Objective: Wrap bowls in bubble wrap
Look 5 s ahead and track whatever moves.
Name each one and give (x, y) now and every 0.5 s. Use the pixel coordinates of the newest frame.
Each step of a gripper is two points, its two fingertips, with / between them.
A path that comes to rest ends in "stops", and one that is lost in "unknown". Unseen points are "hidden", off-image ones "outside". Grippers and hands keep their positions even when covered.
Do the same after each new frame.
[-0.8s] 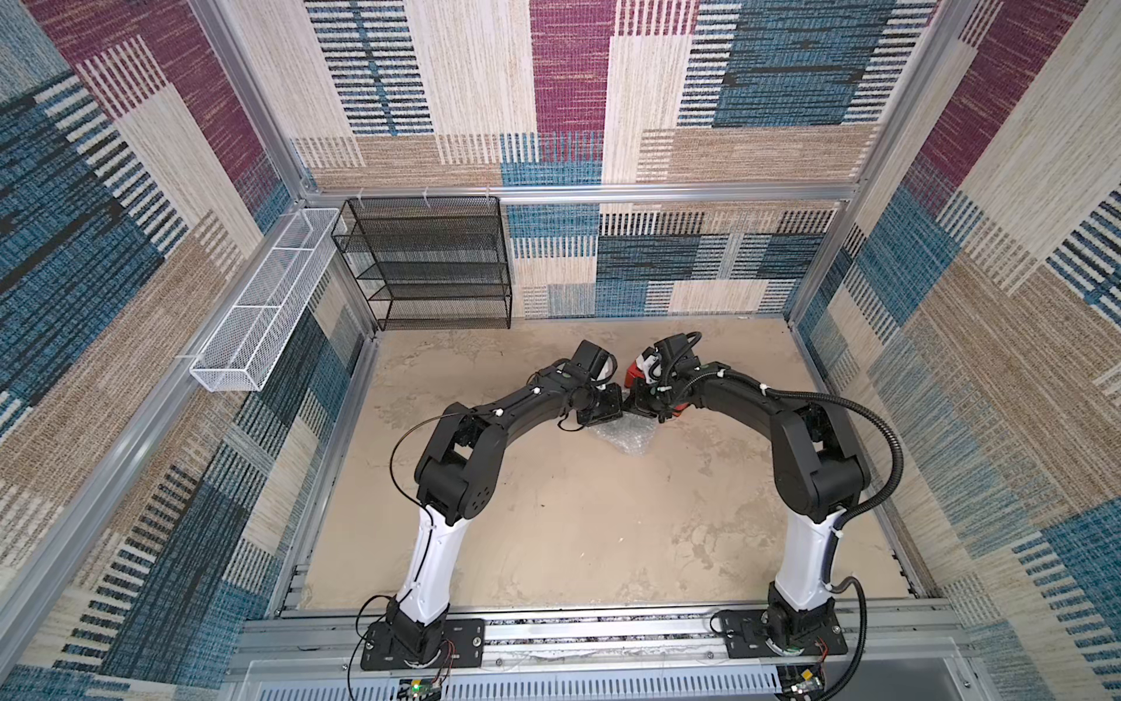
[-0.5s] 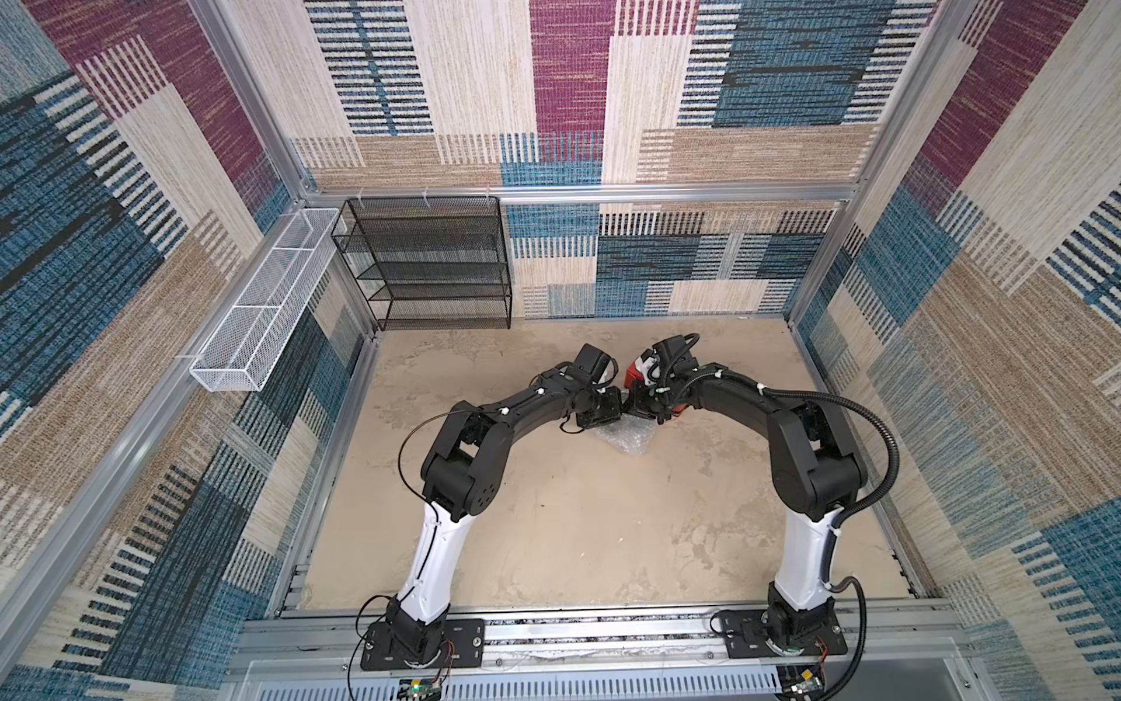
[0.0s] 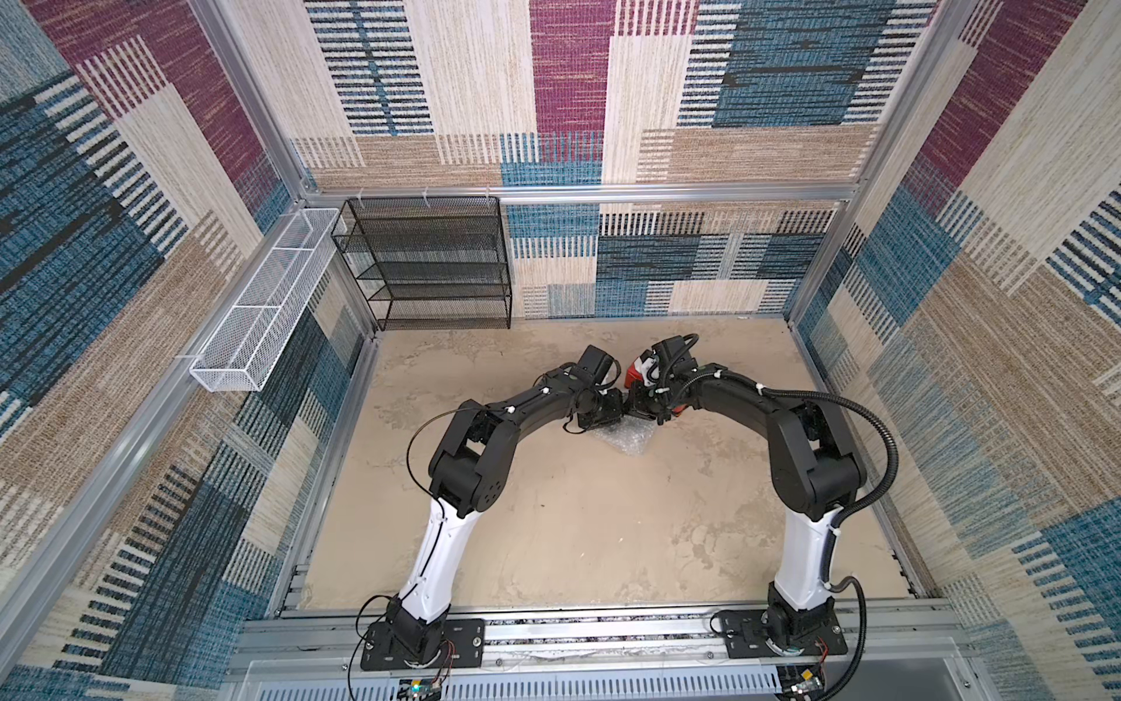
robot's left gripper: (618, 419)/(619, 419) (617, 409)/(621, 408) (617, 402)/(625, 400) (564, 378)/(606, 370) (488, 375)/(536, 373) (431, 423)/(478, 422) (412, 432)/(458, 427) (420, 429)/(464, 426) stops
robot's right gripper: (621, 409)/(624, 410) (622, 397)/(626, 399) (626, 386)/(642, 391) (646, 369)/(685, 376) (718, 372)/(767, 383) (744, 402)/(793, 413) (745, 406)/(794, 415) (732, 412)/(777, 417) (729, 404)/(774, 408) stops

